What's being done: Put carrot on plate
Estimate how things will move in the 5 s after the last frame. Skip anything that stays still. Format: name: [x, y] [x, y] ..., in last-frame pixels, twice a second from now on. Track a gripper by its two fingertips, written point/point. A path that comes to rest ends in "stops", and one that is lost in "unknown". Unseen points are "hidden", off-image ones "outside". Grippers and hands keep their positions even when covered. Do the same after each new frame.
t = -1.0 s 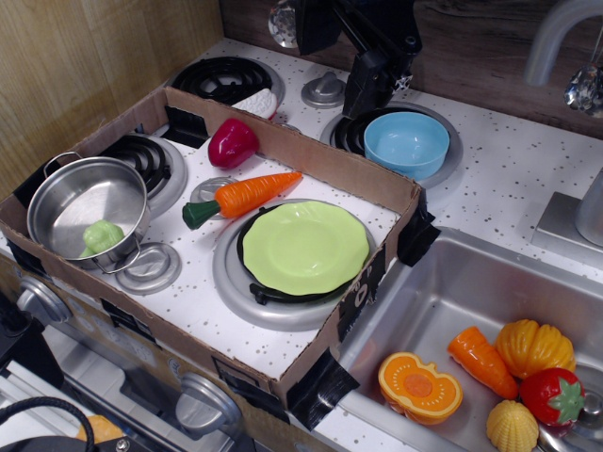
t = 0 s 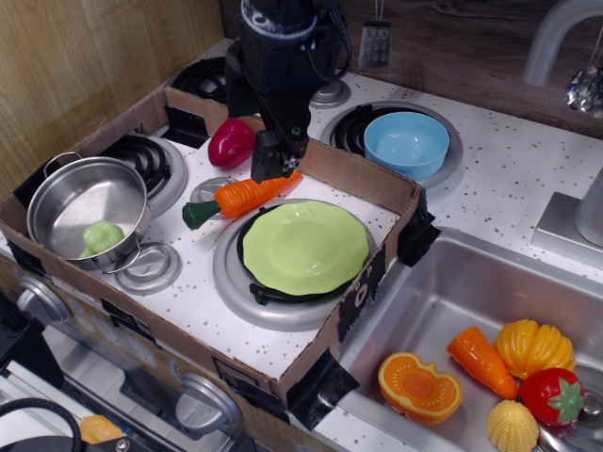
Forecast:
orange toy carrot with green stem: [243, 197] [243, 197] [243, 197] [243, 197] [253, 190] [262, 165] [263, 135] [276, 156] [278, 220] [289, 229] [300, 237]
black robot gripper: [269, 177]/[239, 114] [262, 189]/[236, 131] [245, 207]/[223, 153] [226, 217]/[216, 172] [220, 218]/[220, 186] [219, 187]/[220, 166] [218, 156]/[217, 133] [242, 184]/[224, 171] [245, 255]/[225, 241] [256, 264]/[236, 250] [267, 273]/[248, 260]

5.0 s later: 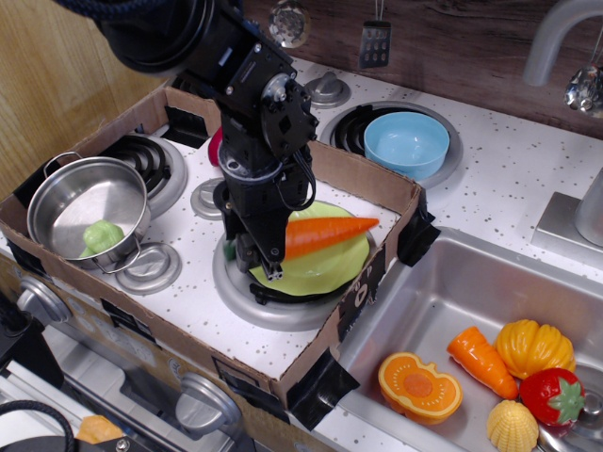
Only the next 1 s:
black robot gripper: [267, 273]/[248, 260] [254, 237]/[225, 173] [290, 140]/[274, 61]

